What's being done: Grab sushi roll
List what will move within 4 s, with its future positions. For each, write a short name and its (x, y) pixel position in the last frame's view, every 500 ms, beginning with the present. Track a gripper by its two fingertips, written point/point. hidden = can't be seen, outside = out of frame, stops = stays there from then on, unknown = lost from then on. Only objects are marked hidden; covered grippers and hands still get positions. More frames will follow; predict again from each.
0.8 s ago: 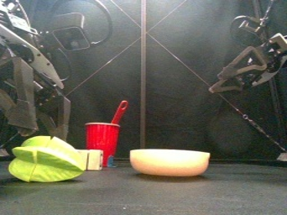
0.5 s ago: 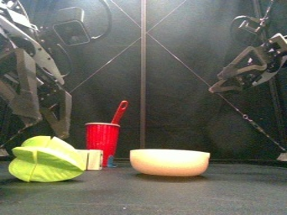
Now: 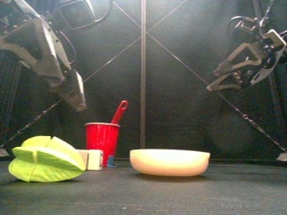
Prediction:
robot's left gripper: (102, 95)/(87, 71) (111, 74)/(106, 44) (93, 88)/(88, 61) (85, 118)/(80, 104) (90, 136)/(83, 134) (89, 149)/(82, 149) (87, 152)/(80, 153) (85, 152)/(79, 153) (86, 146)/(81, 146)
robot's right gripper: (217, 69)/(211, 86) (218, 66)/(214, 88) (214, 75)/(211, 96) (210, 79)/(207, 98) stops

